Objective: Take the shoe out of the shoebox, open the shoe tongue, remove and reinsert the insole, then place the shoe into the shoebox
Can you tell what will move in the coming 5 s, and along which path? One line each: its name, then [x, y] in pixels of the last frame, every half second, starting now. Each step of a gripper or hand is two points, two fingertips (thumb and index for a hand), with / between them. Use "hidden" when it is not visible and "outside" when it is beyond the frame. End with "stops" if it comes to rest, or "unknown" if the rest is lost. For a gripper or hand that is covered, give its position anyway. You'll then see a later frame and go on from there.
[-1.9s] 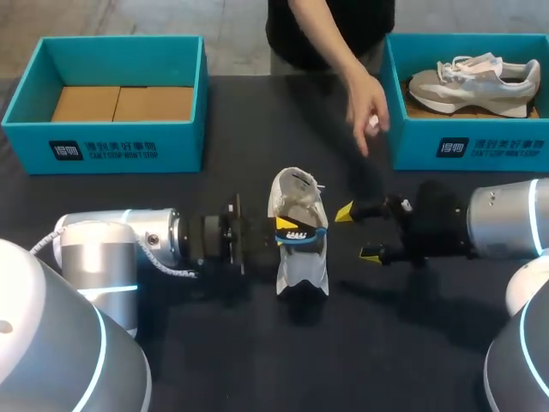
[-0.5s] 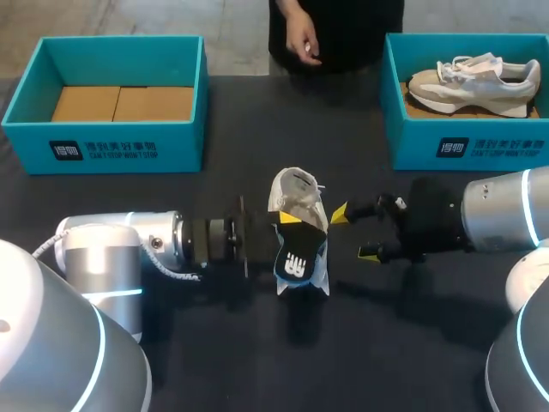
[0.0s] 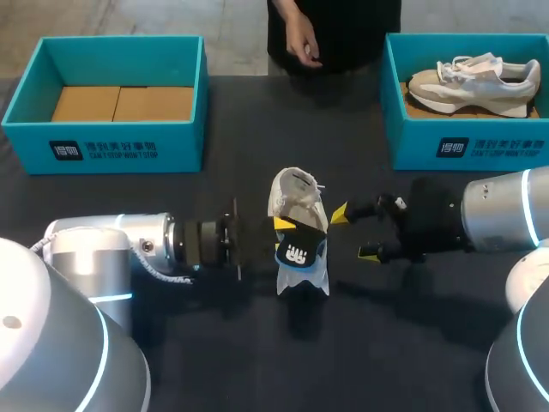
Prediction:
black and blue insole: [300, 240] [300, 233] [299, 230] [299, 232] [299, 227] stops
human hand: [317, 58]/[321, 66] [315, 63]/[319, 70] [313, 72]/[317, 80] [305, 83]/[310, 89] [299, 90]/[307, 93] stops
robot's left gripper: [295, 227]/[296, 240] [292, 230]/[292, 233] [294, 229]/[294, 231] [297, 224]/[298, 239] [294, 230]/[294, 233] [297, 228]/[296, 230] [299, 217]/[299, 239] [296, 230]/[296, 232] [297, 227]/[297, 229] [303, 220]/[300, 239] [299, 235]/[298, 238]

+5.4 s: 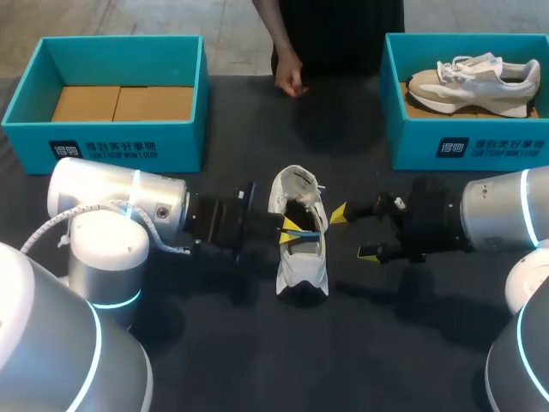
robot's left gripper: [299, 231]/[299, 233] [304, 224]/[301, 240] [296, 239]/[296, 241] [298, 235]/[297, 236] [303, 240]/[302, 241] [302, 219]/[293, 248] [288, 207]/[280, 223] [280, 203]/[279, 203] [285, 199]/[284, 200] [285, 206]/[285, 206] [290, 211]/[289, 211]
robot's right gripper: [333, 221]/[358, 251] [332, 221]/[357, 251] [332, 221]/[357, 251] [332, 221]/[357, 251] [332, 221]/[357, 251] [332, 221]/[357, 251] [332, 221]/[357, 251] [332, 221]/[357, 251] [332, 221]/[357, 251] [337, 223]/[363, 252] [356, 226]/[387, 255]

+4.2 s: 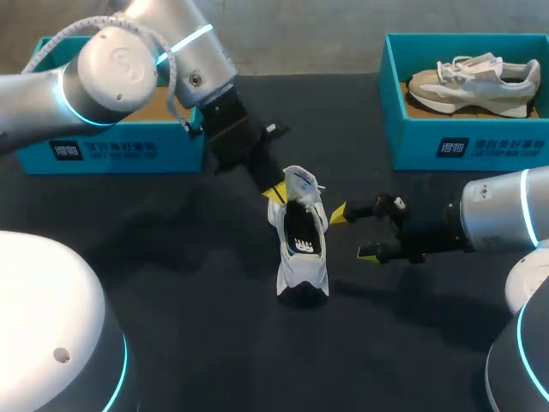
robot's left gripper: [284, 201]/[284, 201] [285, 208]/[285, 209] [293, 214]/[292, 214] [301, 223]/[301, 223] [299, 231]/[298, 231] [300, 243]/[299, 244] [299, 238]/[299, 238] [299, 253]/[298, 253] [304, 240]/[303, 240] [299, 258]/[299, 258] [302, 265]/[301, 265]
robot's right gripper: [332, 221]/[357, 251] [344, 224]/[372, 253] [364, 227]/[396, 257] [381, 229]/[413, 259] [387, 229]/[418, 259] stops

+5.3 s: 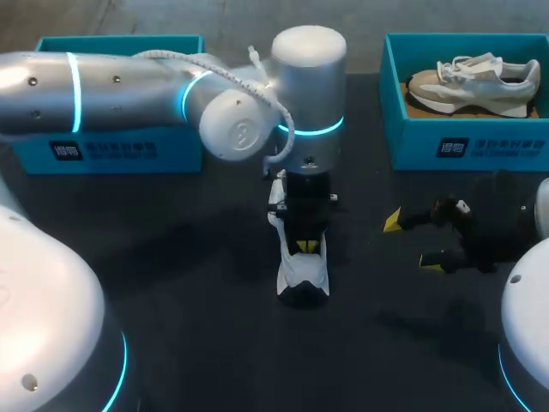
robot's left gripper: [306, 247]/[306, 247] [298, 256]/[297, 256] [305, 242]/[305, 242] [300, 217]/[297, 217] [314, 219]/[277, 219] [317, 218]/[272, 218] [320, 197]/[274, 197] [315, 163]/[270, 163] [310, 152]/[287, 152] [311, 179]/[293, 177] [308, 197]/[291, 196]

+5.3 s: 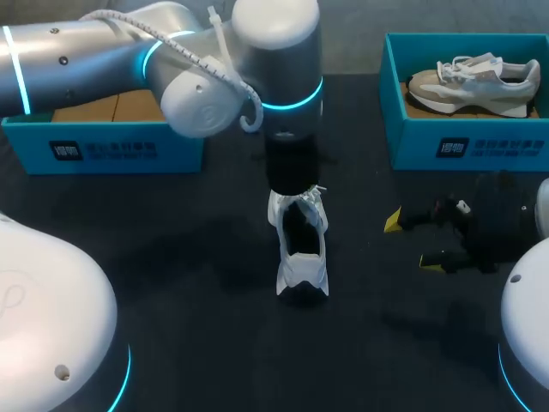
robot's left gripper: [306, 187]/[289, 186] [306, 217]/[289, 216] [302, 214]/[283, 214] [317, 214]/[290, 223] [315, 195]/[281, 227] [314, 196]/[281, 229] [286, 202]/[269, 248] [287, 229]/[284, 279] [293, 240]/[294, 288] [305, 253]/[308, 297] [306, 267]/[309, 296]

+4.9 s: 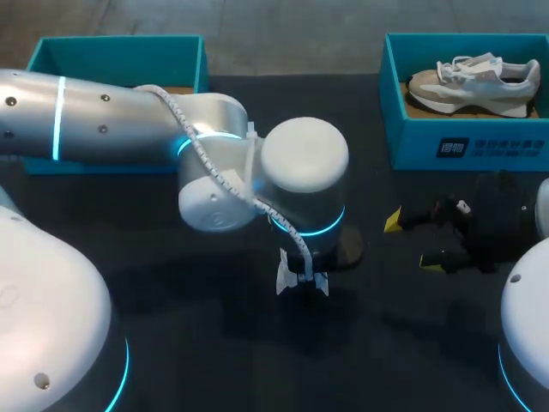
white sneaker: [300, 235] [300, 235] [293, 219] [281, 191] [274, 165] [271, 159] [256, 151] [210, 118] [159, 89] [106, 72] [66, 58]
robot's left gripper: [306, 263]/[310, 299] [306, 284]/[308, 296] [302, 275]/[304, 287] [288, 246]/[289, 259] [278, 224]/[279, 236] [275, 223]/[276, 235] [263, 216]/[264, 227] [218, 169]/[219, 179] [156, 137]/[156, 146] [102, 118]/[102, 127] [54, 101]/[54, 109]

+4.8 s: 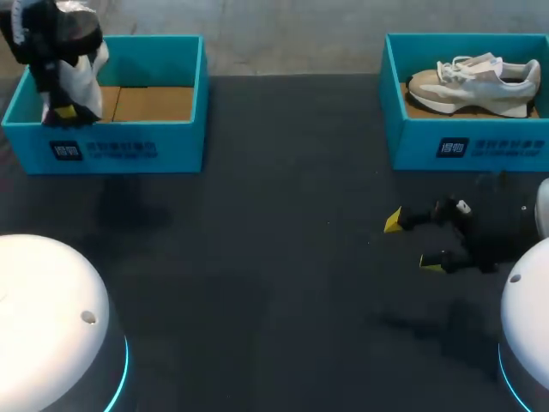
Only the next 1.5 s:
white sneaker: [72, 61] [58, 54] [43, 47] [34, 43]
robot's left gripper: [70, 105]/[69, 114] [41, 98]/[41, 106] [26, 83]/[25, 91] [25, 79]/[24, 85]

